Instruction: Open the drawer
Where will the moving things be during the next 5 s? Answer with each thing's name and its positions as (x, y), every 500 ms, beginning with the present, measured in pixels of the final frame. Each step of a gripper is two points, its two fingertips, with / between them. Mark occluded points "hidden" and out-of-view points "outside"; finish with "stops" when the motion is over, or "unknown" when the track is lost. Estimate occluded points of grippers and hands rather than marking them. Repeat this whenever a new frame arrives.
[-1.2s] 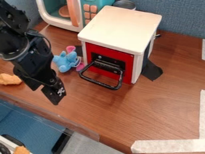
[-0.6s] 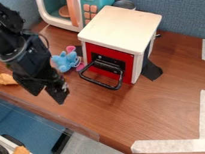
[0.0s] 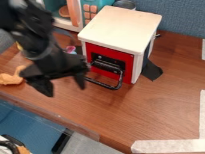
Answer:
red-front drawer with black handle: (115, 51) (115, 51) (115, 51) (115, 51) (115, 51) (112, 56) (107, 64) (104, 71) (101, 75) (100, 79) (100, 80)
black robot gripper: (51, 97)/(83, 89) (71, 97)/(97, 82) (78, 92)/(99, 75) (83, 88)/(102, 70) (88, 94)/(103, 77) (89, 99)/(99, 87) (84, 109)/(91, 101) (79, 119)/(85, 111) (74, 126)/(81, 118) (72, 138)/(85, 124) (68, 141)/(90, 122)

